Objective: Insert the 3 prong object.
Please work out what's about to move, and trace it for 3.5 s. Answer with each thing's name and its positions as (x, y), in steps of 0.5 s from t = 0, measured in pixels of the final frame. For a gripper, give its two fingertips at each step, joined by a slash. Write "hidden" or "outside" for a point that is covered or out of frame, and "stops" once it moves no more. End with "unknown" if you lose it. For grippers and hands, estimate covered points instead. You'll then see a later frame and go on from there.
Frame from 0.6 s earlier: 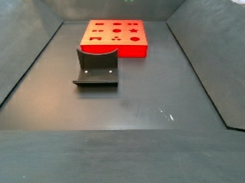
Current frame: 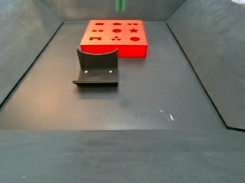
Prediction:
green three-prong peg: (121, 5) (117, 9) (114, 14) (115, 17) stops
robot gripper: outside outside outside outside (109, 1)/(125, 1) (109, 2)/(125, 3) (108, 5)/(124, 6) (108, 8)/(124, 8)

